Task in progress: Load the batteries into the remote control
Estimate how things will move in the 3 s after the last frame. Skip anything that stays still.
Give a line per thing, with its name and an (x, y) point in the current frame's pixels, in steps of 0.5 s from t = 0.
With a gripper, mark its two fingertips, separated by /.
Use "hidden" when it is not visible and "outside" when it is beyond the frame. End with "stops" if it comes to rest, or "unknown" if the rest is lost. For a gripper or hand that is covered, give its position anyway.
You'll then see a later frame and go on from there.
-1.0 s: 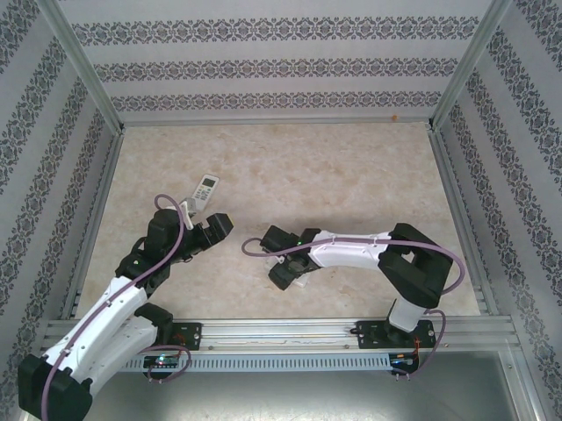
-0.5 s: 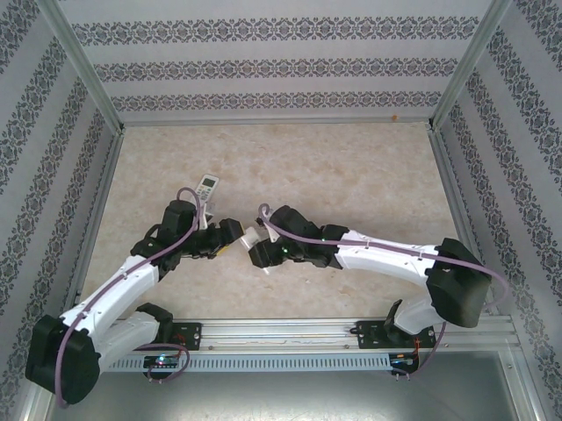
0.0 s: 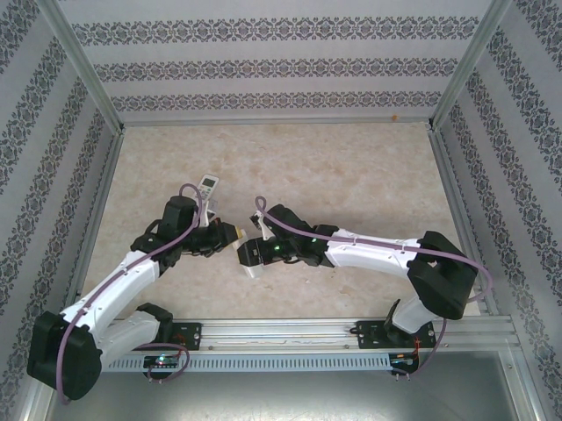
white remote control: (247, 253) (219, 213) (213, 197) (221, 197) (229, 197) stops
robot's left gripper: (239, 237)/(240, 236) (203, 191)/(206, 190) (226, 178)/(229, 179) (237, 184)/(249, 188) (218, 175)/(251, 179) (158, 216)/(193, 216) (161, 202)/(192, 200)
robot's right gripper: (239, 256)/(253, 253) (278, 225)/(301, 225) (296, 230)/(320, 231) (317, 224)/(341, 228) (378, 207)/(409, 217) (370, 196)/(400, 200) (370, 189)/(400, 192)

